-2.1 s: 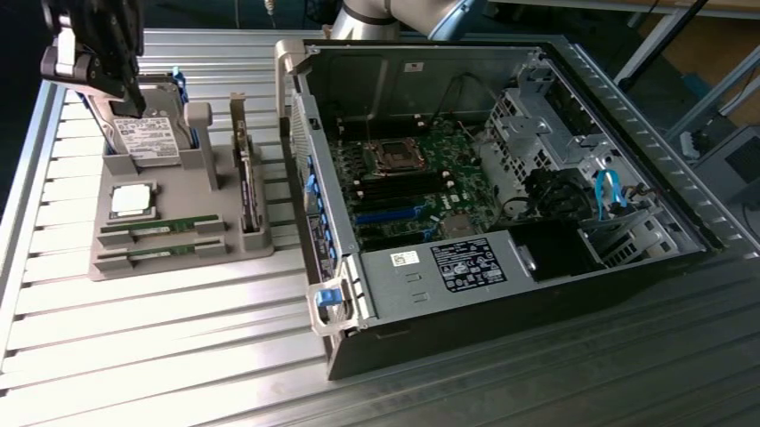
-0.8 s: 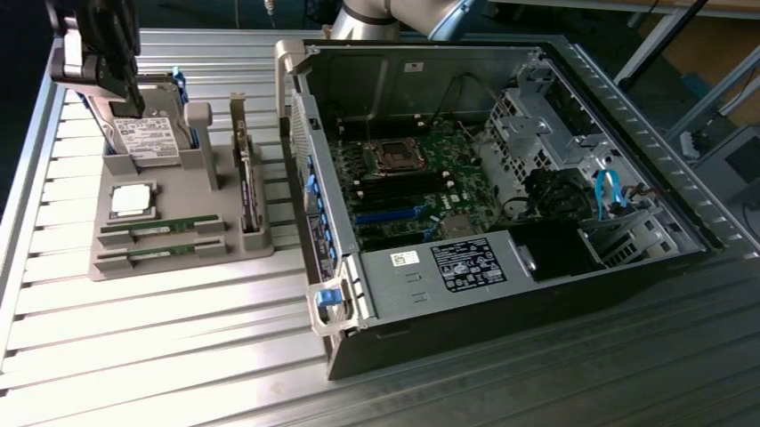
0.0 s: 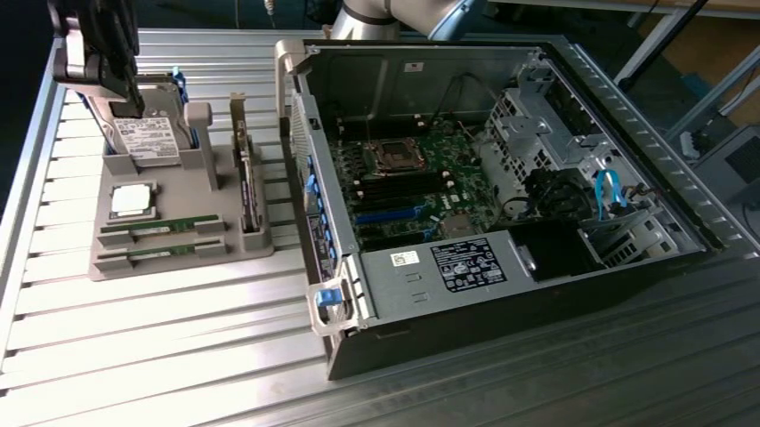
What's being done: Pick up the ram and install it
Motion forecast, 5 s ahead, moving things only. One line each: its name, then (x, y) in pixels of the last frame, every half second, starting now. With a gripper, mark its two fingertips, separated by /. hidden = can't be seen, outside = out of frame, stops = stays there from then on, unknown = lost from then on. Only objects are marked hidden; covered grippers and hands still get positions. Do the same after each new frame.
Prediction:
gripper: (102, 128)/(102, 128) (102, 128)/(102, 128) (103, 130)/(103, 130) (106, 136)/(106, 136) (109, 142)/(109, 142) (112, 150)/(112, 150) (116, 157)/(115, 157) (118, 162)/(118, 162) (119, 165)/(119, 165) stops

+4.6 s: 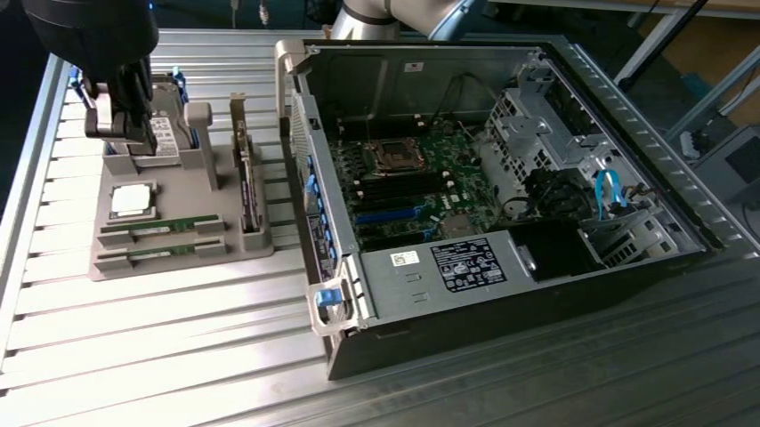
gripper: (119, 165)/(119, 165) (120, 160)/(118, 170) (121, 162)/(119, 172) (124, 168)/(122, 178) (126, 173)/(124, 183) (129, 178)/(127, 188) (129, 178)/(127, 189) (128, 180)/(127, 191) (127, 189)/(125, 200) (125, 198)/(124, 209) (125, 199)/(123, 210)

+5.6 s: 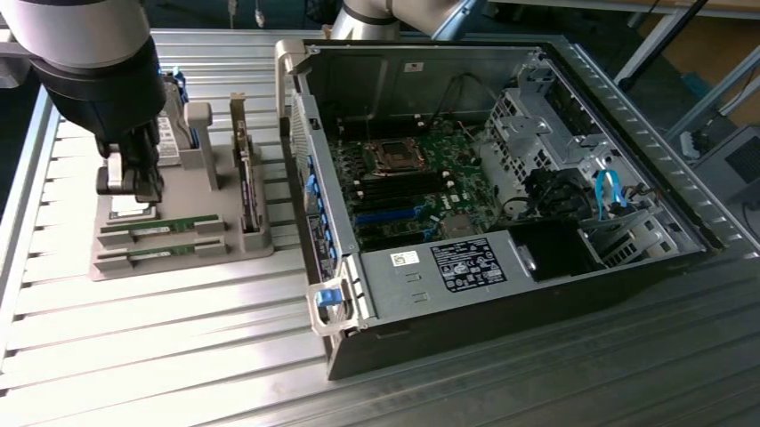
gripper: (127, 202)/(125, 213) (129, 206)/(127, 217) (129, 208)/(128, 219) (130, 210)/(128, 221) (131, 213)/(129, 224) (132, 216)/(131, 226) (133, 219)/(132, 230) (134, 221)/(133, 232) (136, 224)/(134, 235) (137, 227)/(135, 237) (138, 230)/(137, 241)

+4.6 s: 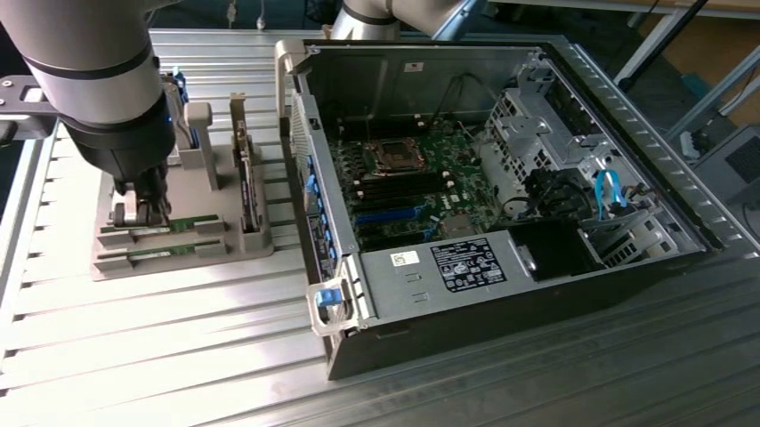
gripper: (137, 227)/(136, 238) (138, 231)/(137, 241) (140, 234)/(138, 245) (140, 236)/(139, 246) (140, 237)/(139, 248) (140, 240)/(139, 251) (140, 243)/(138, 254) (140, 244)/(138, 254) (141, 246)/(140, 257) stops

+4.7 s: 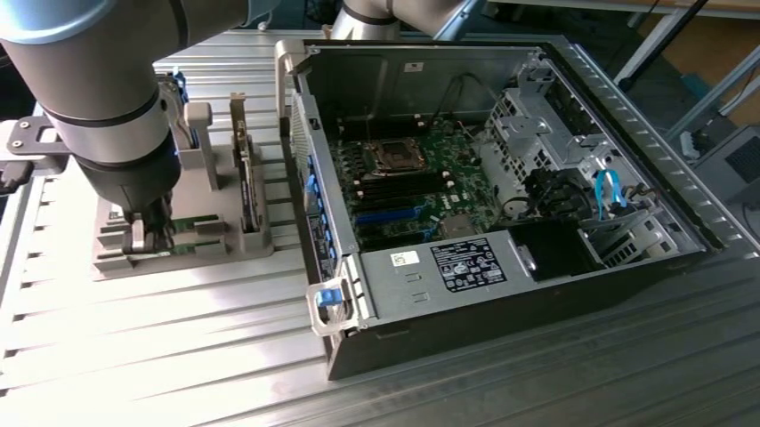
gripper: (143, 249)/(141, 259) (144, 251)/(143, 262) (145, 254)/(144, 264) (146, 254)/(144, 265) (148, 254)/(147, 264) (152, 253)/(151, 264) (156, 253)/(155, 263) stops

